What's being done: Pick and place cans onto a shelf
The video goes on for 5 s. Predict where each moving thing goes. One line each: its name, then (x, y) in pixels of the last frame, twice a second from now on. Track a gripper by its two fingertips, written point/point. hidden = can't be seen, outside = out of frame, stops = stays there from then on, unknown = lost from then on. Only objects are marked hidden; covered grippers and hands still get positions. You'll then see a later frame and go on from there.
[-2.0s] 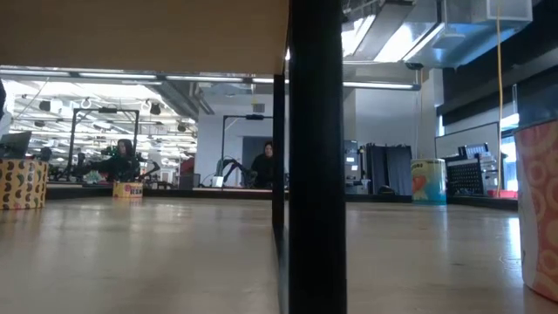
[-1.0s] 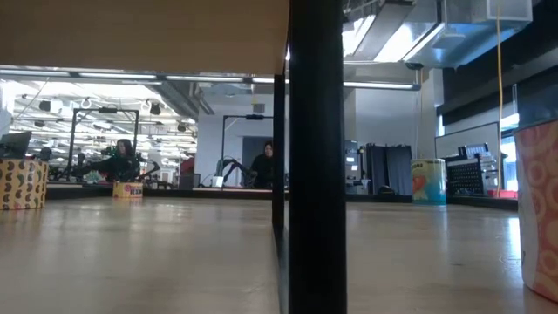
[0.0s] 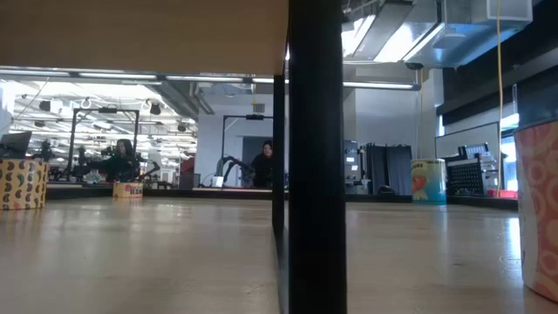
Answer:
right gripper: outside outside outside outside outside (377, 36)/(381, 34) (386, 69)/(391, 68) (397, 110)/(403, 109) (408, 151)/(415, 151) (412, 163)/(420, 160) (415, 164)/(420, 162)

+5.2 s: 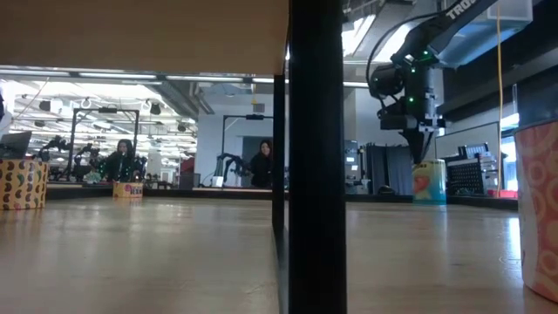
tomato can: (429, 181) (417, 168) (372, 127) hidden (274, 133) (267, 148) (262, 167) (259, 174) stops
right gripper: (416, 164)/(420, 162) (405, 149)/(408, 148) (366, 105)/(370, 104) (324, 86)/(328, 86) (290, 92)/(294, 91) (274, 120)/(277, 118) (268, 139)/(272, 138) (262, 137)/(267, 136) (254, 122)/(261, 121) (261, 64)/(268, 64) outside

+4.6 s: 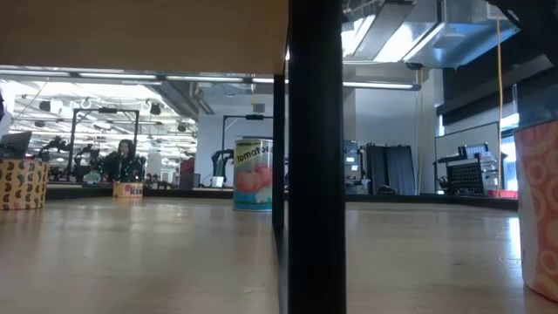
tomato can: (257, 174) (257, 174) (257, 174) (257, 174) (257, 174) (257, 174) (256, 174) (253, 175) (256, 175) (258, 175) (257, 158)
left gripper: outside outside outside outside (238, 87)/(244, 88) (240, 99)/(247, 100) (232, 130)/(241, 131) (231, 143)/(240, 141) (237, 144)/(244, 142) (243, 145)/(248, 143) (244, 127)/(248, 126)

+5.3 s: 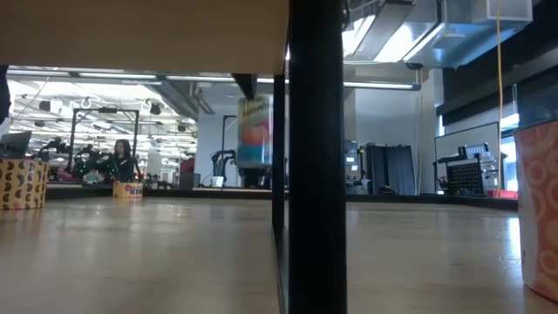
tomato can: (260, 132) (242, 58) hidden hidden hidden hidden hidden hidden hidden hidden hidden
left gripper: (248, 99)/(252, 99) (233, 25)/(236, 24) outside outside outside outside outside outside outside outside outside

